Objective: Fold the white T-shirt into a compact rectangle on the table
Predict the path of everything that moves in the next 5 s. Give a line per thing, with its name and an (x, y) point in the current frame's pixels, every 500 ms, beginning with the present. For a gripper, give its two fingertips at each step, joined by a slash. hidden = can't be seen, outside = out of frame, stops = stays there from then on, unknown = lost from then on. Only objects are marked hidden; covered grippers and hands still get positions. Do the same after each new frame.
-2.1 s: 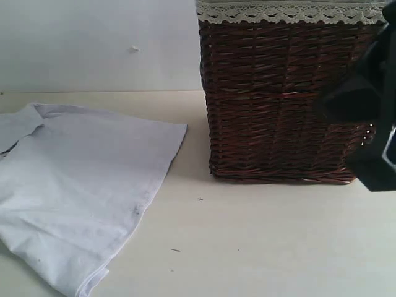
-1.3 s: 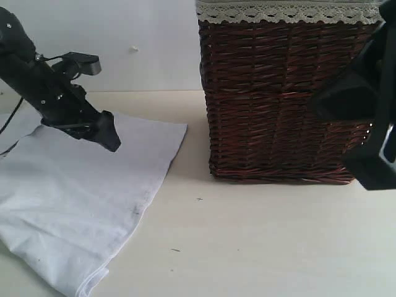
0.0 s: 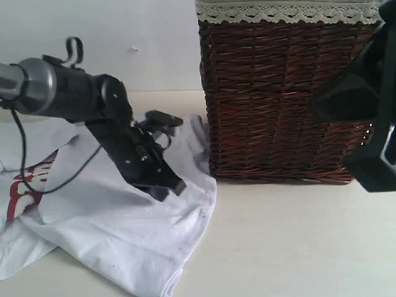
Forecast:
white T-shirt: (102, 195) (102, 195) (102, 195) (102, 195) (102, 194) (104, 192) (104, 192) (104, 192) (104, 192) (102, 191) (96, 182)
robot's left gripper: (180, 197)/(180, 197) (40, 183)/(40, 183) (45, 213)/(61, 229) (40, 258)/(41, 259) (31, 250)/(32, 250) outside (8, 214)/(8, 215) (26, 138)/(58, 151) (40, 147)/(60, 161) (39, 142)/(40, 143) (27, 36)/(29, 38)
robot's right gripper: (320, 110)/(320, 109) (337, 100)/(337, 100) (355, 90)/(355, 89) stops

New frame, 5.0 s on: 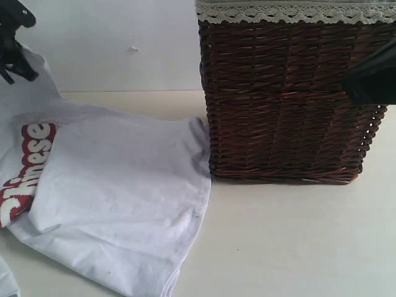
white T-shirt: (96, 182) (98, 188) (98, 188) (98, 188) (98, 188) (98, 188) (98, 188) (99, 186) (99, 187) (99, 187) (105, 209)
robot's left gripper: (27, 36)/(29, 38) outside/(25, 72) (15, 109)/(15, 109) (19, 252)/(19, 253) (2, 280)/(3, 280) outside (45, 241)/(46, 241) (75, 236)/(76, 237) (52, 208)/(81, 226) (90, 231)/(93, 233) (87, 280)/(89, 282)
robot's right gripper: (354, 90)/(355, 90) (354, 90)/(355, 90) (333, 104)/(334, 104) (327, 103)/(327, 103) (327, 104)/(327, 103) (326, 104)/(327, 103) (326, 104)/(326, 104) stops

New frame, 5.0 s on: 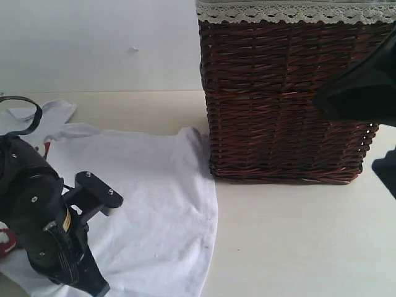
white T-shirt: (105, 209) (105, 209) (105, 209) (105, 209) (105, 209) (103, 206) (97, 199) (94, 198) (93, 205) stops
robot's left gripper: (87, 280)/(89, 282) (67, 216)/(99, 239) outside/(33, 178) outside/(4, 211) outside/(13, 236) outside/(2, 232) outside/(0, 158) outside outside/(8, 160) outside outside
robot's right gripper: (325, 107)/(325, 106) (304, 144)/(315, 123) (274, 158)/(298, 125) (249, 179)/(270, 147) (246, 183)/(267, 151) (246, 183)/(267, 151) (246, 183)/(267, 151) (208, 228)/(225, 194) (177, 204)/(178, 203) (177, 224)/(177, 224) (173, 232)/(174, 232)

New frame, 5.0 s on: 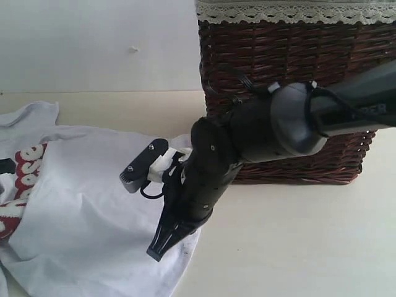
robot's right gripper: (173, 232)/(174, 232) (181, 245)/(182, 245) (185, 238)/(185, 237) (158, 223)/(158, 223) (162, 274)/(162, 273) (171, 273)/(171, 272) (172, 271)/(172, 271) (173, 272)/(173, 271) (179, 275)/(179, 275) (179, 274)/(179, 274) (183, 207)/(183, 207)

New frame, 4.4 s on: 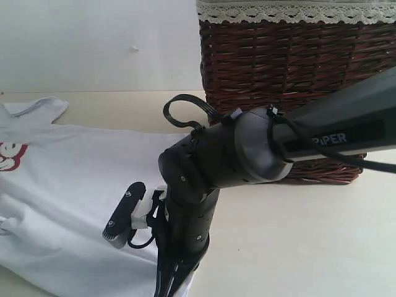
dark wicker basket: (291, 88) (291, 88) (291, 88) (291, 88) (291, 88) (291, 88) (291, 88) (292, 88) (295, 87) (298, 86) (299, 85)
robot's right gripper: (179, 275)/(180, 275) (178, 214)/(179, 214) (173, 212)/(173, 212) (161, 210)/(161, 210) (174, 220)/(175, 219) (178, 215)/(178, 215) (171, 191)/(171, 190) (172, 200)/(172, 200) (181, 200)/(181, 200) (172, 198)/(172, 198) (137, 180)/(137, 180)

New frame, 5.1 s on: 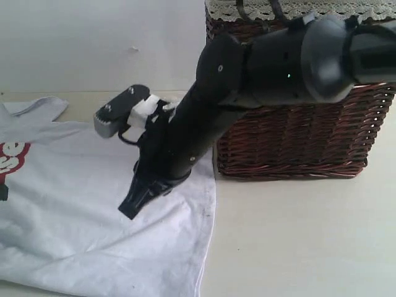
white T-shirt: (98, 202) (95, 196) (92, 190) (90, 187) (90, 187) (90, 187) (90, 185) (91, 185) (95, 188) stops
robot's left gripper: outside outside (18, 165)/(18, 165) (4, 167)/(4, 167) (1, 218)/(19, 245) (11, 205)/(9, 244) (23, 226)/(23, 228) (20, 224)/(19, 227) (37, 181)/(52, 224) outside outside
robot's right gripper: (137, 199)/(137, 199) (178, 263)/(178, 262) (172, 252)/(172, 252) (156, 219)/(157, 218) (175, 97)/(181, 89) (185, 91)/(191, 83) (185, 92)/(192, 83) (186, 93)/(192, 84) (188, 97)/(194, 88) (190, 106)/(196, 97) (192, 108)/(198, 99)

